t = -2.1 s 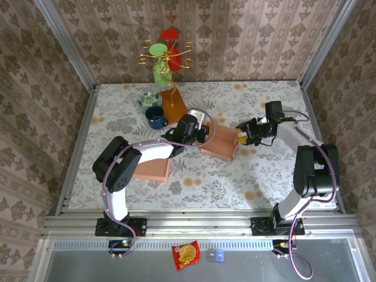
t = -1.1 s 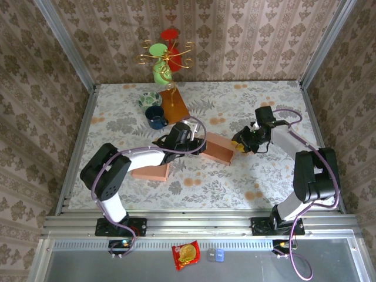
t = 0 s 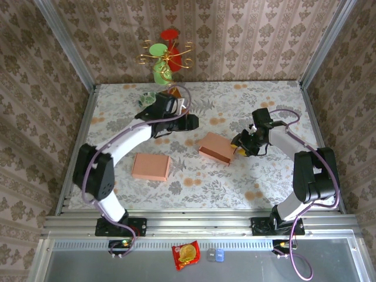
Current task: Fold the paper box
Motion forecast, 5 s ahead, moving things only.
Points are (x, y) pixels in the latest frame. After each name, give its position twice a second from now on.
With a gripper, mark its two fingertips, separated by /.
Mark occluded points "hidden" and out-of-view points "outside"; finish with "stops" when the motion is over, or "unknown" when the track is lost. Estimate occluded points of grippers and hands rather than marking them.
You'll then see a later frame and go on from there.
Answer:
pink paper box: (217, 149) (217, 149) (217, 151) (216, 152) (215, 152) (213, 150) (213, 148) (213, 146) (212, 143) (213, 139) (213, 147)
robot's left gripper: (188, 125)/(198, 124) (196, 141)/(206, 142) (196, 147)/(205, 148) (198, 150)/(205, 151) (199, 150)/(203, 150) (197, 148)/(200, 148) (196, 147)/(198, 147) (196, 147)/(197, 146) (195, 146)/(197, 145) (197, 134)/(203, 138) (199, 143)/(202, 157)
robot's right gripper: (232, 146)/(238, 151) (231, 146)/(238, 152) (232, 151)/(239, 157) (231, 152)/(236, 156) (229, 152)/(238, 158) (225, 146)/(233, 154) (224, 147)/(232, 154) (222, 147)/(230, 154) (218, 142)/(222, 147) (219, 138)/(222, 145) (221, 147)/(223, 156)

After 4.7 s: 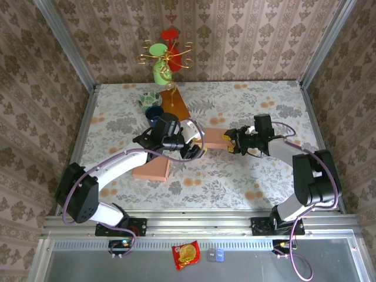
pink paper box: (213, 139) (212, 153) (213, 155) (216, 153) (215, 152) (214, 153) stops
robot's left gripper: (201, 139)/(206, 149) (201, 147)/(202, 161) (203, 150)/(204, 163) (207, 148)/(208, 157) (205, 147)/(207, 155) (205, 149)/(207, 157) (206, 149)/(208, 158) (205, 149)/(207, 157) stops
robot's right gripper: (222, 137)/(224, 145) (221, 149)/(223, 157) (221, 150)/(223, 160) (227, 146)/(228, 160) (240, 135)/(242, 147) (224, 147)/(229, 156) (224, 148)/(227, 154) (232, 135)/(238, 140) (232, 142)/(240, 142) (228, 142)/(235, 141) (229, 142)/(231, 142)

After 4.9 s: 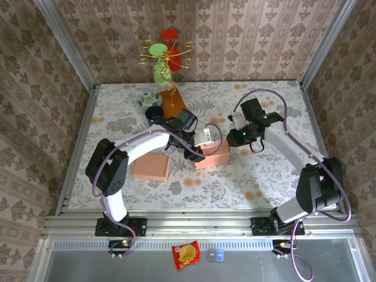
robot's left gripper: (203, 151)/(205, 158) (203, 151)/(205, 157) (203, 150)/(205, 157) (201, 146)/(204, 155) (198, 142)/(203, 152) (195, 139)/(200, 147) (186, 150)/(191, 154) (188, 149)/(191, 152) (190, 151)/(192, 152) (192, 151)/(193, 151) (193, 150)/(193, 150)
robot's right gripper: (229, 142)/(232, 141) (229, 142)/(230, 142) (230, 145)/(231, 145) (230, 147)/(230, 147) (229, 148)/(229, 148) stops

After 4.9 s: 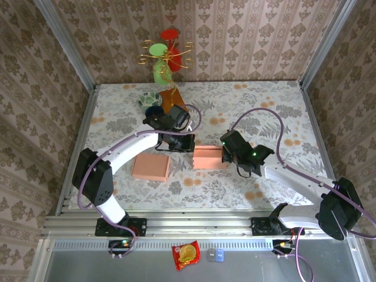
robot's left gripper: (193, 150)/(193, 150) (193, 148)/(193, 148) (193, 151)/(194, 151) (194, 154)/(194, 154) (194, 156)/(194, 156) (195, 156)/(195, 156) (194, 156)/(195, 157) (192, 152)/(197, 153) (192, 153)/(197, 152) (194, 155)/(197, 155) (196, 156)/(199, 156)
robot's right gripper: (229, 150)/(230, 150) (229, 150)/(230, 150) (230, 150)/(230, 150) (230, 154)/(231, 154) (238, 149)/(247, 159) (233, 148)/(235, 162) (230, 151)/(232, 161) (230, 154)/(231, 162) (229, 156)/(231, 164) (230, 155)/(233, 169) (228, 152)/(230, 171)

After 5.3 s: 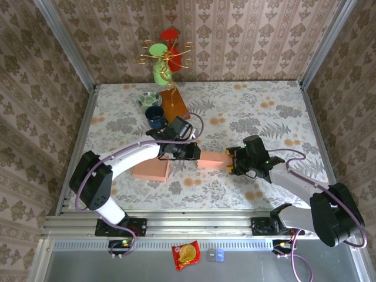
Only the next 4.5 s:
robot's left gripper: (197, 157)/(199, 157) (196, 153)/(200, 154) (194, 148)/(198, 148) (177, 143)/(189, 143) (121, 145)/(141, 137) (105, 149)/(127, 141) (102, 141)/(123, 136) (108, 137)/(129, 135) stops
robot's right gripper: (226, 153)/(227, 166) (227, 154)/(229, 161) (226, 160)/(234, 174) (236, 145)/(253, 158) (269, 146)/(292, 152) (262, 135)/(283, 139) (254, 130)/(274, 132) stops

